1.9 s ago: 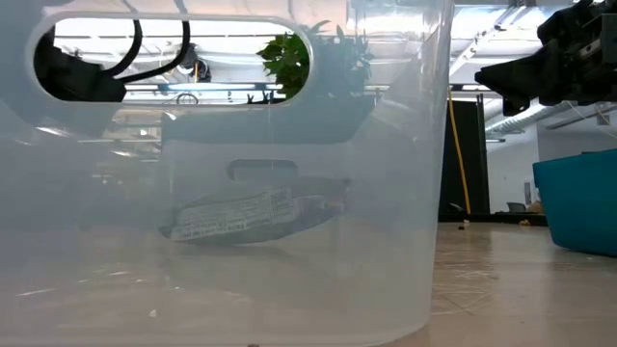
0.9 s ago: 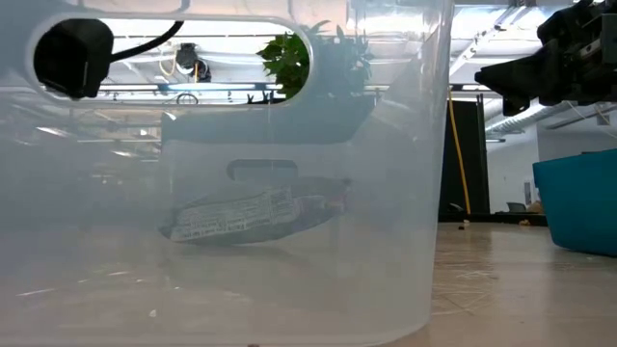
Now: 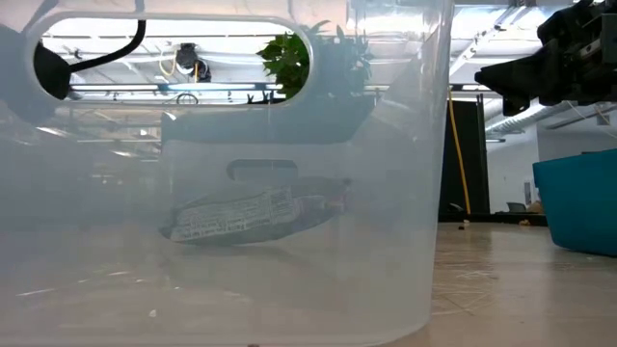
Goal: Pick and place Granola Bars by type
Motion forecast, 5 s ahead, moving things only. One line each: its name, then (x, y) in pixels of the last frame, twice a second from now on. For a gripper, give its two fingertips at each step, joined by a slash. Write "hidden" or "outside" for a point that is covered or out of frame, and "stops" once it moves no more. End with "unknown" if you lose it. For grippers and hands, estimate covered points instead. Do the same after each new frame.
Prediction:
blue and purple granola bar: hidden hidden hidden hidden hidden hidden hidden hidden hidden (175, 120) (204, 26)
left gripper: (48, 198)/(19, 198) (60, 208)/(31, 208) (95, 206)/(66, 206) (131, 181)/(111, 177) (136, 185)/(116, 182) (126, 204)/(104, 204) (120, 212)/(102, 212) (116, 213)/(106, 213) (126, 200)/(116, 200) (174, 120)/(164, 120) (204, 25)/(194, 26)

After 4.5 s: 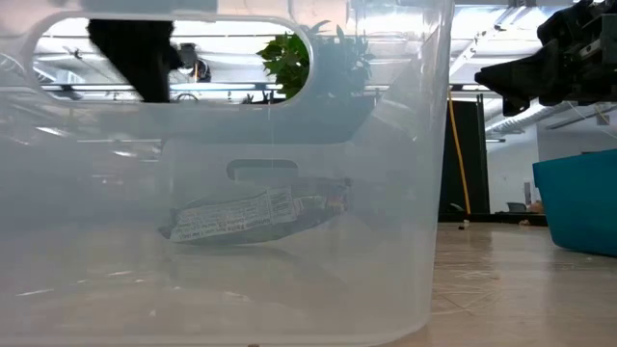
blue and purple granola bar: (175, 120) (204, 26) (235, 69) (241, 108) (241, 107) (253, 219) stops
left gripper: (174, 120)/(164, 120) (204, 25)/(194, 26) (227, 75)/(216, 82) (241, 111)/(229, 120) (251, 106)/(225, 108) (268, 106)/(212, 118) (220, 53)/(187, 67) (159, 60)/(138, 77) (82, 130)/(53, 130) (77, 140)/(48, 135) (63, 169)/(34, 166)

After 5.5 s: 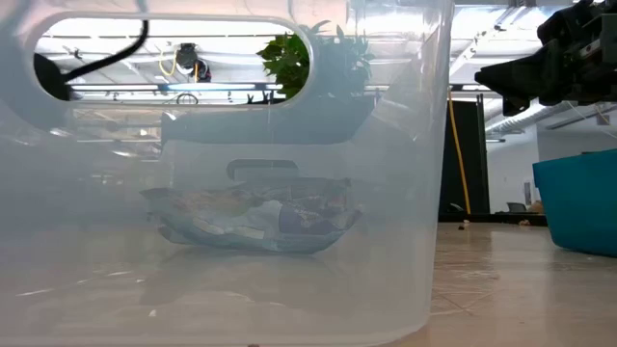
left gripper: (48, 198)/(19, 198) (43, 186)/(16, 186) (29, 190)/(5, 190) (24, 200)/(2, 200) (39, 204)/(12, 204) (77, 206)/(48, 206) (101, 209)/(74, 209) (106, 212)/(83, 212) (108, 210)/(91, 210) (110, 208)/(98, 208) (142, 168)/(132, 168)

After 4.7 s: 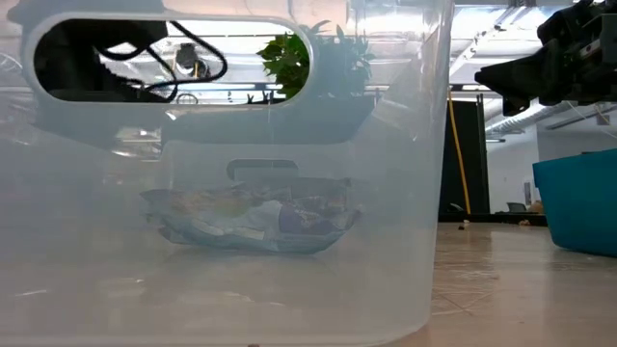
green and purple Chewy granola bar: hidden hidden (222, 61) (220, 19) (228, 50) (219, 96) (229, 125) (210, 241) (174, 254) stops
left gripper: (111, 207)/(101, 207) (163, 142)/(153, 142) (215, 77)/(204, 77) (220, 17)/(208, 15) (228, 63)/(248, 36) (234, 100)/(246, 82) (243, 123)/(251, 114) (237, 106)/(212, 87) (191, 27)/(181, 21) (184, 59)/(176, 56) (178, 91)/(170, 90)

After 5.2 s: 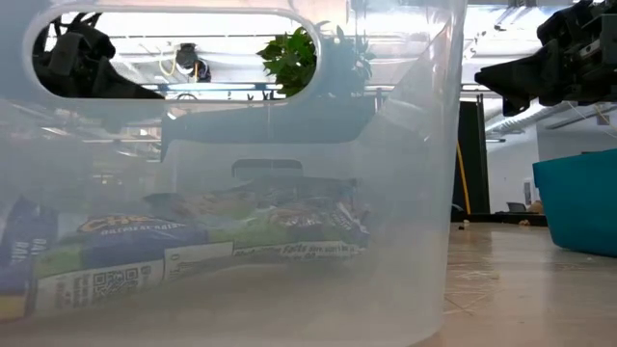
left gripper: (175, 104)/(168, 104) (168, 108)/(161, 108) (161, 111)/(154, 111) stops

